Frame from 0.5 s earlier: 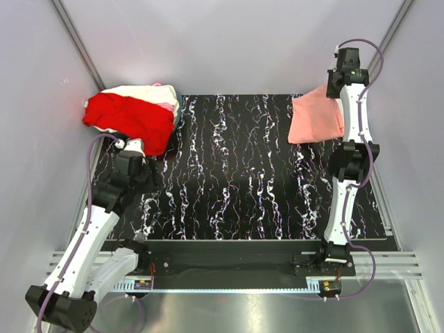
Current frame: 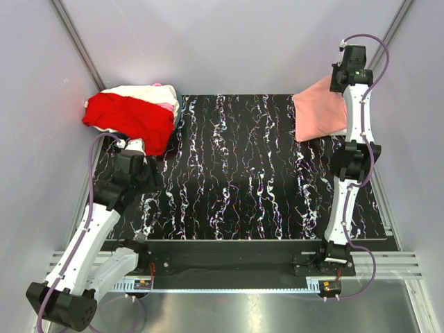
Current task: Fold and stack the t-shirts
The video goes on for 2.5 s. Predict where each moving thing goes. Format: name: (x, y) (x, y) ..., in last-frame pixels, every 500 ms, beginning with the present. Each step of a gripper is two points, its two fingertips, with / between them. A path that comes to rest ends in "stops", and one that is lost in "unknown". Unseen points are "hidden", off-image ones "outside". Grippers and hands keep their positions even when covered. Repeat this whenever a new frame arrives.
folded salmon-pink t-shirt: (322, 111) (324, 109) (327, 108) (331, 107) (334, 108) (335, 108)
robot's right gripper: (337, 89)/(337, 89) (344, 84)/(344, 84) (346, 86)/(346, 86) (351, 84)/(359, 85) (356, 95)/(377, 101) (258, 95)/(282, 96)

